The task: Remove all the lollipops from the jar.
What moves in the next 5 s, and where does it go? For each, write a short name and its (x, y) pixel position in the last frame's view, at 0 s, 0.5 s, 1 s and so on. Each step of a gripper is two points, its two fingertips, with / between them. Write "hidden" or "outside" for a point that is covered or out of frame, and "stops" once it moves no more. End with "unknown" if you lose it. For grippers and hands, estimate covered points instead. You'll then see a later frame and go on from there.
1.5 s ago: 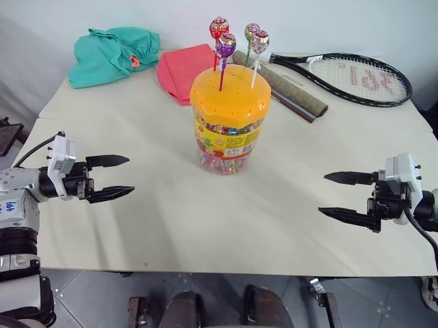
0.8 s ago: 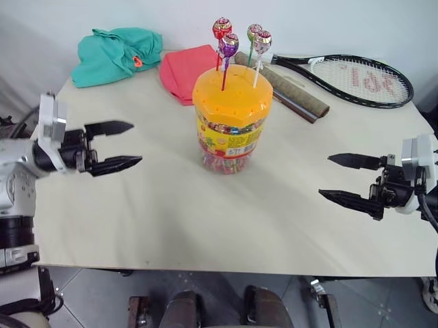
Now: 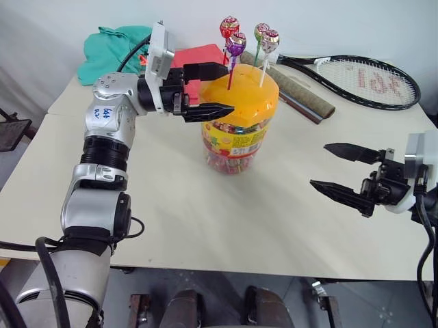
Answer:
purple lollipop: (234, 58) (219, 32) (204, 7) (159, 37) (132, 99) (105, 161) hidden hidden (100, 172) stops
red lollipop: (228, 40) (225, 41) (223, 41) (221, 41) (222, 41) (222, 41) (226, 41) (214, 48) (157, 85) (127, 141) (115, 172)
left gripper: (229, 70)/(235, 109) (222, 38)/(226, 60) (215, 6)/(218, 11) (178, 16)/(186, 19) (164, 41)/(180, 51) (151, 67)/(175, 82) (201, 45)/(216, 61) (221, 50)/(226, 55) (162, 83)/(166, 87) (131, 138)/(138, 144) (116, 163)/(134, 176)
right gripper: (324, 147)/(309, 181) (334, 132)/(318, 168) (345, 117)/(327, 154) (345, 112)/(328, 150) (339, 113)/(326, 152) (332, 115)/(323, 153) (346, 115)/(332, 153) (359, 116)/(341, 155) (349, 110)/(334, 149) (337, 108)/(326, 146) (329, 108)/(320, 146)

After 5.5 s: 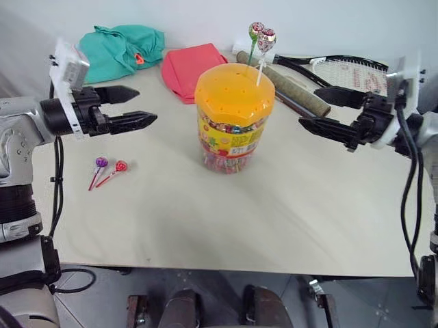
purple lollipop: (98, 172) (89, 177) (87, 178) (89, 177) (88, 178) (88, 178) (85, 179) (80, 182) (75, 185) (76, 184) (79, 182)
red lollipop: (113, 172) (104, 178) (103, 178) (104, 178) (104, 178) (103, 178) (101, 179) (96, 182) (92, 185) (94, 184) (97, 182)
white and brown lollipop: (264, 54) (252, 53) (249, 53) (334, 33) (351, 141) (342, 178) (333, 180) (327, 182) (324, 180) (326, 180) (329, 180)
green lollipop: (253, 45) (242, 44) (240, 44) (244, 45) (241, 45) (241, 44) (238, 44) (232, 42) (226, 41) (278, 8) (328, 43)
left gripper: (140, 93)/(157, 116) (140, 98)/(142, 140) (140, 100)/(144, 142) (142, 95)/(143, 136) (139, 100)/(139, 138) (137, 96)/(141, 132) (138, 85)/(146, 121) (136, 76)/(148, 112) (132, 74)/(146, 112) (135, 79)/(147, 117) (136, 97)/(147, 132)
right gripper: (313, 92)/(298, 120) (253, 62)/(241, 91) (239, 64)/(234, 68) (319, 45)/(315, 48) (344, 145)/(341, 148) (319, 142)/(313, 148) (280, 81)/(269, 92) (248, 47)/(233, 59) (224, 46)/(217, 51) outside (316, 43)/(313, 43)

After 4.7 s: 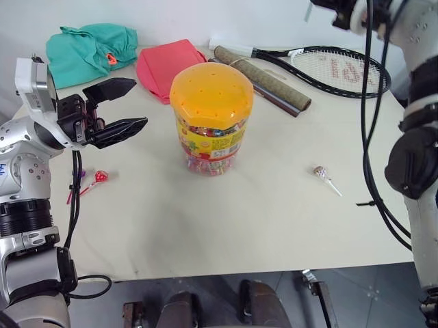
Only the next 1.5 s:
purple lollipop: (77, 184) (81, 181) (86, 179) (88, 177)
red lollipop: (94, 183) (98, 181) (102, 179) (104, 178)
white and brown lollipop: (326, 180) (330, 180) (334, 181) (336, 181)
green lollipop: (313, 0) (338, 71) (363, 142) (378, 184)
left gripper: (137, 83)/(148, 120) (136, 107)/(146, 140) (135, 132)/(145, 161) (132, 148)/(144, 172)
right gripper: (301, 0)/(298, 0) (326, 71)/(323, 72) (352, 142)/(348, 144) (383, 178)/(353, 180)

